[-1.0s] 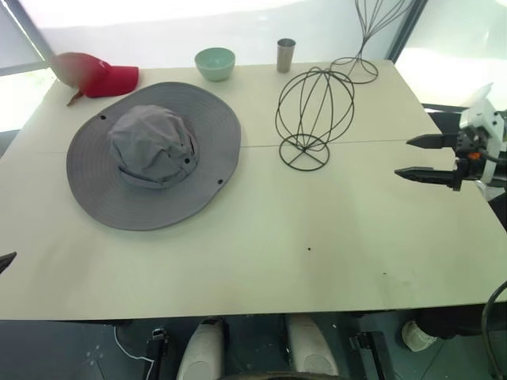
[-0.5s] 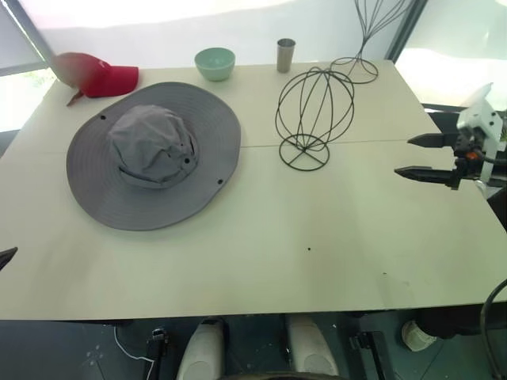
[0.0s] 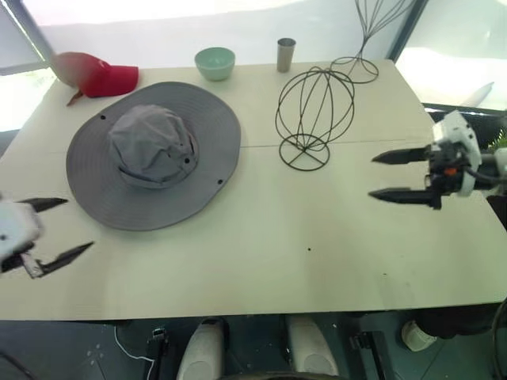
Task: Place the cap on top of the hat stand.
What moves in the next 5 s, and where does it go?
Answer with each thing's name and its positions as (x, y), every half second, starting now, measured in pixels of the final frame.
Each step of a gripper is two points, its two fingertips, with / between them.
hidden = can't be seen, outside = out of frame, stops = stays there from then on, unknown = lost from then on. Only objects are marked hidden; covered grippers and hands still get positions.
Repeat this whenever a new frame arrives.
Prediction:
gray wide-brimmed hat: (154, 155) (154, 155) (181, 125) (214, 87) (297, 32) (353, 89) (322, 127) (322, 135) (318, 131) (312, 130) (305, 128)
left gripper: (69, 200)/(95, 241) (137, 201)/(145, 236) (155, 152)/(161, 177) (170, 105)/(174, 117) (234, 9)/(237, 14) (305, 98)/(304, 103) (277, 131)/(276, 135) (276, 148)/(274, 152) (247, 108)/(248, 156) (164, 126)/(175, 166) (163, 115)/(170, 152)
right gripper: (371, 160)/(368, 194) (337, 172)/(333, 211) (359, 156)/(349, 193) (386, 138)/(371, 174) (418, 122)/(396, 157) (459, 113)/(429, 146) (464, 133)/(435, 161) (464, 142)/(434, 169) (467, 150)/(440, 173) (457, 143)/(432, 173) (363, 147)/(350, 190)

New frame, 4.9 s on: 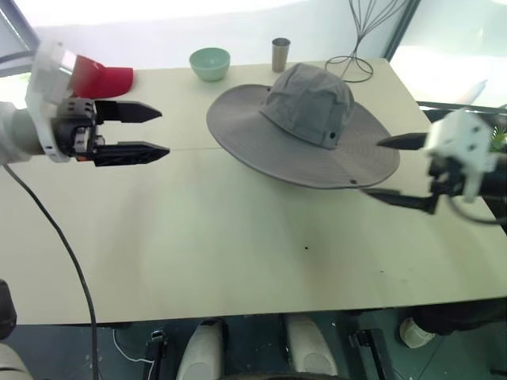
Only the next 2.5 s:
gray wide-brimmed hat: (304, 128) (307, 128) (321, 126) stops
left gripper: (163, 115)/(170, 151) (162, 116)/(171, 153) (165, 113)/(174, 150) (167, 112)/(177, 148) (169, 106)/(178, 141) (169, 99)/(177, 134)
right gripper: (375, 144)/(360, 189) (314, 157)/(310, 191) (328, 164)/(328, 174) (333, 153)/(335, 185) (392, 165)/(385, 200) (470, 177)/(475, 212)

